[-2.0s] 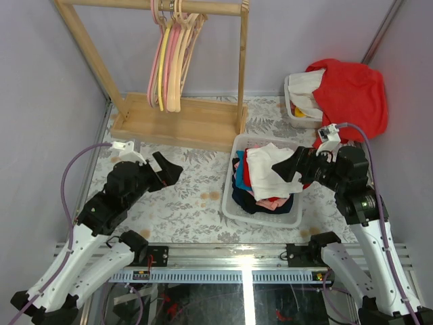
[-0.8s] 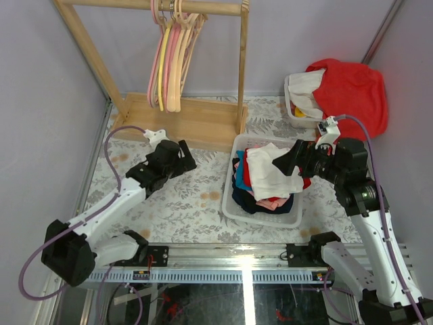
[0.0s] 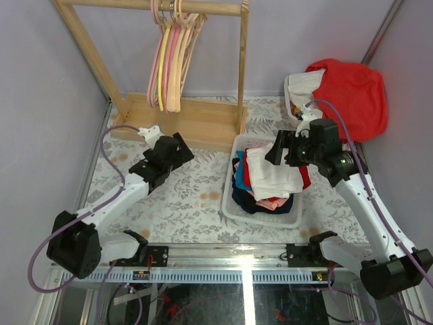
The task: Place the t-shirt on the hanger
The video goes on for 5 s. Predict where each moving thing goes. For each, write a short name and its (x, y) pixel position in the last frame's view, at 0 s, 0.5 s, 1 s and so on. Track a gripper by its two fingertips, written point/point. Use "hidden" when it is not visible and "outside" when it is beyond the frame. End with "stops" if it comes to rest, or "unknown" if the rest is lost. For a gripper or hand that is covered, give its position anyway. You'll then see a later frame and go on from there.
white t-shirt with blue print: (272, 172) (272, 172) (272, 172) (272, 172) (272, 172) (273, 170) (275, 164) (269, 160) (258, 152) (267, 173) (266, 172)
robot's left gripper: (170, 162)/(190, 150) (182, 178)/(204, 172) (192, 180)/(217, 177) (203, 178)/(229, 177) (206, 178)/(232, 177) (215, 177)/(241, 179) (238, 174)/(264, 183) (256, 173)/(256, 173) (241, 148)/(241, 148) (253, 183)/(254, 184) (241, 192)/(256, 203)
robot's right gripper: (266, 157)/(285, 157) (269, 167)/(287, 166) (275, 169)/(276, 169) (271, 167)/(289, 165) (280, 172)/(280, 172) (275, 151)/(275, 151) (262, 134)/(262, 134) (262, 133)/(262, 133) (272, 122)/(272, 122) (277, 142)/(277, 142) (264, 142)/(264, 142)

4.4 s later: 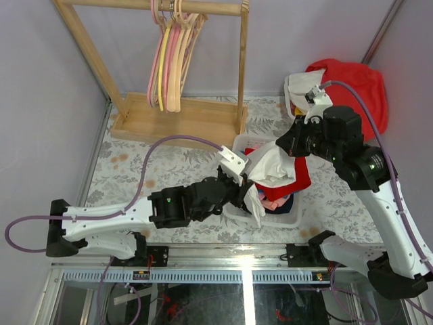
white t-shirt with blue print: (267, 173) (266, 172) (265, 172) (264, 173) (260, 177) (250, 178) (245, 175) (246, 175) (248, 177) stops
robot's left gripper: (252, 180)/(253, 181) (240, 191)/(255, 201) (247, 198)/(269, 212) (256, 194)/(264, 197) (241, 182)/(241, 183) (214, 154)/(214, 154) (210, 138)/(210, 138) (212, 126)/(213, 126) (206, 118)/(206, 118) (213, 165)/(235, 172) (237, 173)/(257, 182)
robot's right gripper: (278, 141)/(278, 141) (265, 143)/(265, 143) (269, 141)/(269, 141) (271, 143)/(271, 143) (272, 145)/(272, 145) (261, 144)/(273, 143) (266, 168)/(281, 166) (268, 172)/(286, 171) (265, 159)/(283, 159) (274, 162)/(293, 162) (274, 167)/(295, 167)

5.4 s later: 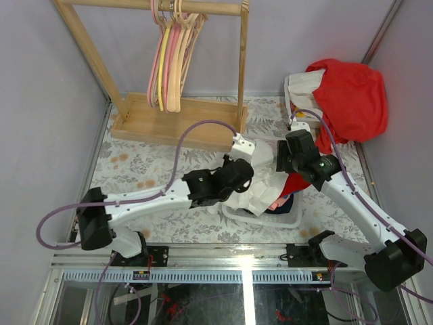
white t-shirt with blue print: (251, 179) (242, 169) (239, 183) (236, 185) (249, 164) (250, 167) (255, 170) (256, 172) (249, 163) (258, 154) (257, 161)
robot's left gripper: (240, 170)/(241, 170) (235, 150)/(236, 150) (233, 165)/(234, 165) (222, 170)/(237, 175) (223, 170)/(244, 177) (217, 153)/(241, 159) (224, 160)/(247, 168) (238, 161)/(239, 161) (203, 132)/(203, 132) (200, 112)/(201, 113) (216, 123)/(216, 123)
robot's right gripper: (279, 163)/(291, 163) (265, 154)/(283, 153) (257, 160)/(273, 158) (259, 162)/(263, 161) (258, 134)/(258, 134) (260, 129)/(260, 129) (262, 133)/(262, 133) (264, 137)/(264, 137) (278, 138)/(278, 138) (291, 123)/(291, 123) (296, 134)/(296, 134)

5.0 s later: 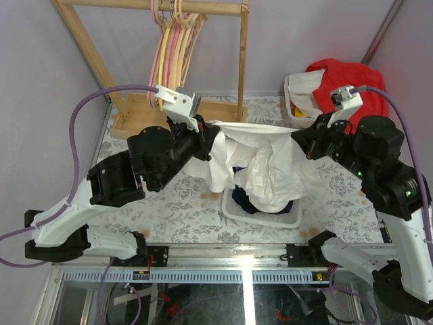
white t-shirt with blue print: (257, 162) (253, 170) (255, 169) (256, 169) (256, 169) (253, 168) (236, 163) (233, 162) (229, 160) (226, 160) (218, 155)
robot's left gripper: (216, 124)/(216, 124) (194, 154)/(195, 154) (173, 158)/(192, 157) (218, 179)/(244, 191) (229, 172)/(252, 182) (239, 166)/(239, 166) (240, 86)/(241, 86) (247, 84)/(247, 84) (239, 78)/(240, 78) (226, 75)/(226, 75) (182, 85)/(182, 85)
robot's right gripper: (295, 132)/(295, 132) (258, 131)/(258, 131) (253, 115)/(265, 115) (265, 128)/(286, 127) (273, 140)/(295, 140) (271, 149)/(292, 149) (265, 158)/(283, 153) (253, 170)/(269, 161) (232, 191)/(248, 174) (232, 183)/(243, 174) (263, 151)/(263, 151)

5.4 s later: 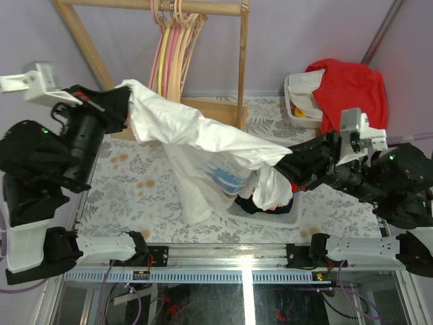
white t-shirt with blue print: (212, 152) (208, 201) (212, 215) (213, 216) (213, 216) (213, 216) (213, 216) (213, 216) (213, 216) (213, 215) (207, 209)
robot's left gripper: (129, 86)/(129, 86) (166, 139)/(171, 139) (148, 149)/(175, 145) (188, 157)/(211, 160) (197, 160)/(216, 164) (204, 164)/(209, 165) (204, 160)/(211, 162) (208, 160)/(218, 164) (211, 159)/(220, 162) (221, 160)/(221, 161) (195, 140)/(196, 140)
robot's right gripper: (258, 152)/(258, 152) (223, 174)/(223, 174) (221, 164)/(221, 164) (218, 166)/(218, 166) (218, 166)/(218, 166) (219, 165)/(219, 165) (220, 168)/(220, 168) (220, 168)/(220, 168) (220, 171)/(220, 171) (221, 173)/(221, 173) (222, 172)/(227, 166)

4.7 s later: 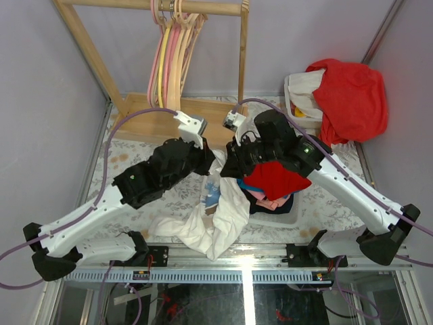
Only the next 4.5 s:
white t-shirt with blue print: (214, 215) (202, 204) (202, 204) (202, 204) (201, 202) (192, 199) (189, 194) stops
robot's left gripper: (216, 154)/(216, 154) (192, 134)/(193, 134) (192, 134)/(192, 134) (190, 134)/(191, 134) (183, 134)/(183, 134) (173, 126)/(173, 126) (167, 126)/(168, 126) (171, 129)/(171, 129) (175, 129)/(176, 129) (178, 130)/(178, 130)
robot's right gripper: (221, 174)/(224, 171) (219, 172)/(227, 164) (204, 171)/(211, 163) (196, 177)/(203, 171) (197, 169)/(197, 169) (173, 156)/(187, 147) (185, 162)/(191, 158) (196, 159)/(203, 154) (185, 165)/(194, 157) (177, 164)/(186, 158)

